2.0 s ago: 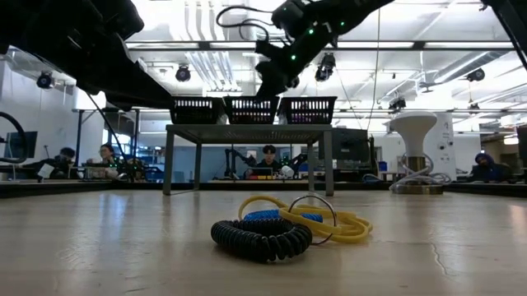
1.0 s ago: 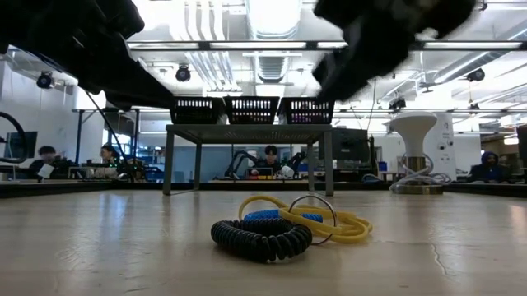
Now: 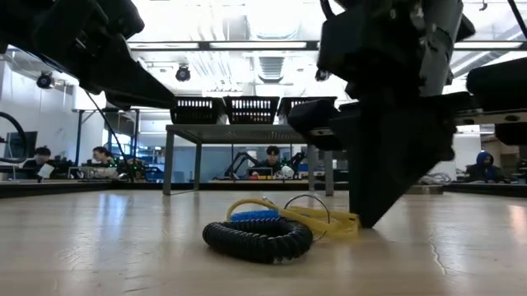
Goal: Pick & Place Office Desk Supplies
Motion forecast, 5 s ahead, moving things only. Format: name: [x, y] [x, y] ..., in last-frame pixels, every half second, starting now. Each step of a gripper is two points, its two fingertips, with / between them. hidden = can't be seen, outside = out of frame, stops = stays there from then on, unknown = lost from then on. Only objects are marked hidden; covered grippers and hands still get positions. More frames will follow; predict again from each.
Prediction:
yellow rubber bands: [297, 220] [313, 127] [249, 182] [258, 200] [255, 185] [248, 150] [245, 118] [236, 147] [226, 176] [217, 206] [217, 206]
blue coil keychain: [268, 217] [281, 214] stops
black coil keychain: [261, 237] [286, 234] stops
robot's left gripper: [175, 104]/[172, 98] [174, 106]/[171, 100] [174, 108]/[170, 102] [174, 107]/[170, 103] [175, 107]/[172, 102] [171, 114]/[168, 110] [164, 124]/[161, 121] [162, 118]/[157, 113] [185, 133]/[182, 128] [191, 167]/[188, 163] [202, 159]/[193, 162]
robot's right gripper: [366, 224]/[361, 223] [331, 78]/[331, 78] [263, 123]/[262, 125] [269, 177]/[273, 175] [279, 200]/[279, 200] [256, 80]/[256, 80] [257, 59]/[257, 59] [221, 140]/[222, 142] [272, 131]/[277, 130] [291, 155]/[294, 155] [293, 179]/[292, 177]

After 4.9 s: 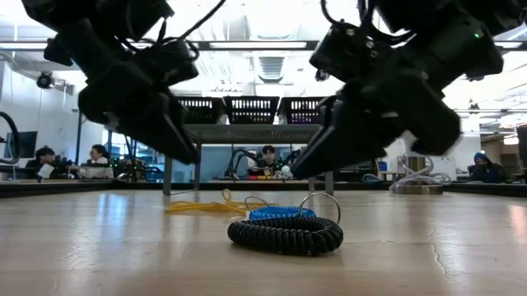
yellow rubber bands: [217, 206] [217, 206] [221, 155] [210, 205] [212, 208] [213, 210] [213, 210] [213, 210] [214, 210] [214, 210] [224, 183]
robot's left gripper: [197, 162]/[187, 163] [185, 206]/[171, 210] [201, 122]/[201, 122] [256, 1]/[256, 1] [248, 65]/[249, 65] [237, 60]/[241, 57] [209, 14]/[206, 5] [179, 75]/[158, 61] [200, 165]/[175, 177] [186, 206]/[186, 206] [192, 214]/[166, 224]
robot's right gripper: [293, 175]/[292, 173] [302, 189]/[300, 187] [354, 188]/[351, 186] [371, 147]/[369, 145] [375, 140]/[373, 139] [357, 128]/[356, 129] [345, 140]/[344, 141] [345, 131]/[344, 132] [344, 130]/[343, 131] [351, 121]/[350, 123] [352, 117]/[350, 120]

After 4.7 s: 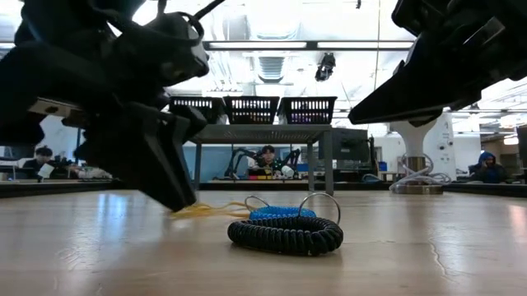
yellow rubber bands: [214, 210] [230, 165] [246, 120] [263, 75] [254, 116] stops
blue coil keychain: [281, 214] [281, 214] [281, 214] [281, 214] [281, 214] [281, 214] [281, 214] [293, 215] [314, 218] [324, 218] [291, 108]
robot's left gripper: [188, 203]/[179, 207] [196, 212]/[182, 218] [256, 30]/[256, 30] [266, 36]/[266, 36] [268, 59]/[268, 59] [250, 74]/[255, 76] [225, 58]/[227, 58] [197, 84]/[193, 81] [186, 105]/[181, 103] [183, 110]/[178, 108] [178, 119]/[173, 117]
robot's right gripper: [352, 118]/[351, 120] [352, 117]/[350, 120] [352, 117]/[350, 120] [352, 117]/[350, 120] [352, 119]/[351, 121] [352, 119]/[350, 121] [336, 145]/[331, 152] [244, 199]/[260, 200] [272, 171]/[282, 171] [330, 230]/[331, 222] [292, 121]/[292, 121]

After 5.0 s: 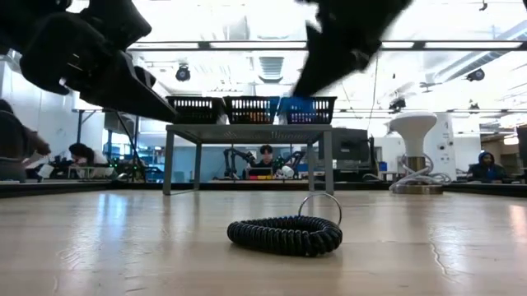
black coil keychain: [286, 234] [286, 234] [286, 234] [286, 234] [299, 183] [306, 122] [292, 60] hidden hidden hidden hidden
robot's left gripper: [178, 119]/[173, 117] [177, 118]/[172, 116] [172, 118]/[166, 115] [170, 115]/[162, 113] [170, 115]/[163, 113] [168, 115]/[161, 113] [170, 109]/[162, 106] [170, 108]/[164, 103] [178, 100]/[173, 93] [201, 78]/[199, 69] [212, 87]/[213, 79]
robot's right gripper: [292, 121]/[292, 121] [294, 82]/[296, 82] [285, 57]/[291, 62] [297, 64]/[298, 94] [302, 240]/[306, 231] [292, 95]/[292, 95] [302, 76]/[302, 76] [304, 72]/[311, 75] [365, 64]/[360, 72] [400, 87]/[400, 87] [409, 101]/[409, 101]

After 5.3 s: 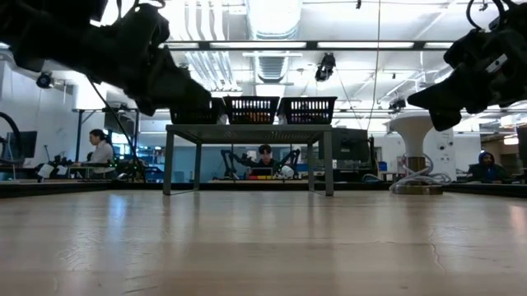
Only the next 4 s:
robot's left gripper: [209, 101]/[211, 95] [179, 104]/[179, 97] [139, 53]/[132, 44] [123, 65]/[111, 59] stops
robot's right gripper: [409, 101]/[409, 101] [409, 101]/[409, 101] [409, 101]/[409, 101] [409, 101]/[409, 101] [409, 102]/[409, 102] [412, 92]/[412, 92] [424, 67]/[424, 67] stops

